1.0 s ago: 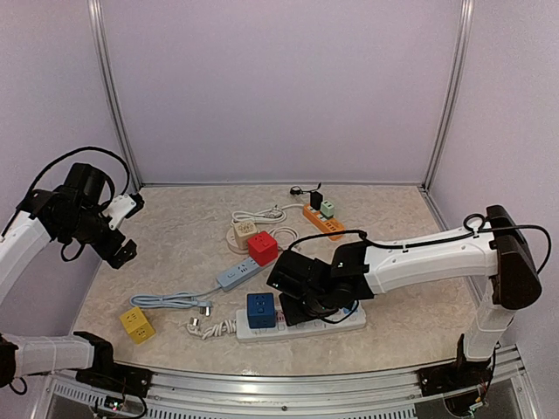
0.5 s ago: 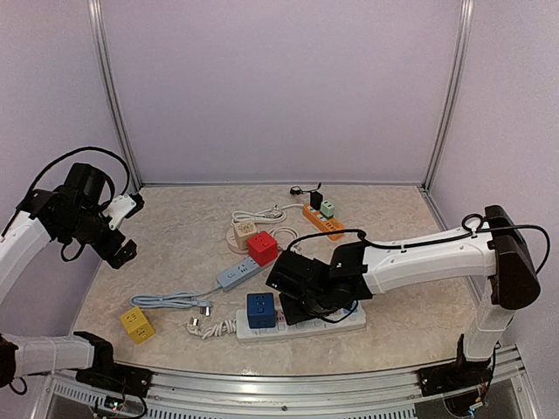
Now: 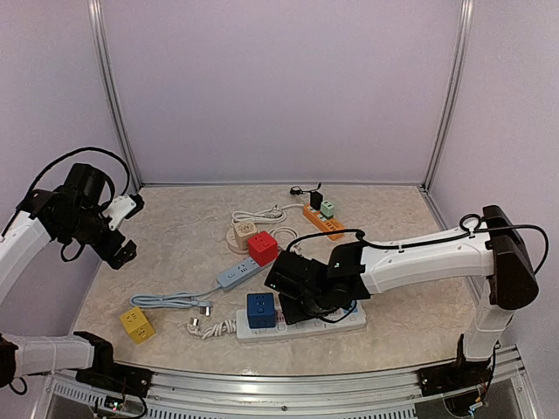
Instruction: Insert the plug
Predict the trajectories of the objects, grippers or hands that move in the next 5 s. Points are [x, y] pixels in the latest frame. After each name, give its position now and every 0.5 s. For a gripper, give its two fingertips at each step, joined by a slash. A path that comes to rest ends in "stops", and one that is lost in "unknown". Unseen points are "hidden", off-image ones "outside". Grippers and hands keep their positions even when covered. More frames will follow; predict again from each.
yellow cube socket: [137, 325] [137, 325] [137, 325] [137, 325] [137, 325] [137, 325] [136, 324] [137, 312] [157, 244] [174, 217] [178, 219]
dark green cube socket: [295, 309] [294, 308] [298, 306] [311, 298] [305, 294] stops
white power strip: [300, 322] [300, 322] [303, 320] [314, 312] [308, 308] stops
blue cube socket: [260, 311] [260, 311] [264, 310] [279, 305] [272, 301] stops
robot's left gripper: [110, 230]/[134, 256] [110, 231]/[134, 257] [110, 231]/[134, 258] [114, 232]/[137, 259] [114, 233]/[137, 261] [129, 286]/[138, 320] [136, 307]/[142, 332] [137, 306]/[142, 325] [145, 203]/[154, 217] [170, 208]/[175, 220] [174, 208]/[178, 218]
robot's right gripper: [286, 311]/[309, 305] [288, 311]/[310, 305] [289, 311]/[311, 305] [305, 305]/[327, 299] [298, 305]/[319, 299] [294, 308]/[331, 294] [301, 280]/[341, 267] [304, 282]/[342, 266] [240, 265]/[267, 219] [173, 254]/[187, 202] [170, 237]/[179, 203]

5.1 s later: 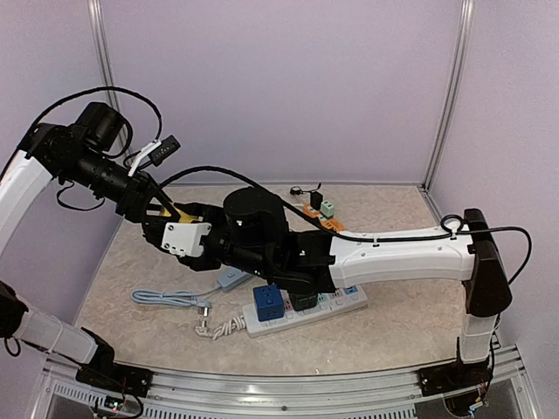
yellow cube socket: [178, 219] [190, 213] [236, 185] [266, 207] [333, 246] [337, 281] [337, 284] [336, 283] [334, 285] [331, 281] [337, 284]
blue cube socket: [268, 302] [268, 302] [268, 302] [268, 302] [268, 302] [268, 302] [268, 302] [268, 302] [267, 299] [264, 291] [268, 292]
robot's left gripper: [174, 209]/[178, 219] [168, 192]/[174, 211] [131, 167]/[142, 193] [136, 191]/[148, 216] [126, 223]/[145, 249] [119, 229]/[141, 254] [119, 228]/[141, 254] [118, 228]/[140, 254] [117, 228]/[140, 254] [116, 227]/[139, 253] [111, 225]/[134, 250]
robot's right gripper: [171, 235]/[178, 208] [181, 234]/[192, 205] [235, 179]/[247, 174] [258, 197]/[266, 199] [329, 266]/[351, 265] [322, 277]/[344, 274] [324, 281]/[346, 278] [323, 281]/[345, 277] [325, 288]/[346, 284] [319, 287]/[352, 282] [339, 227]/[374, 227]

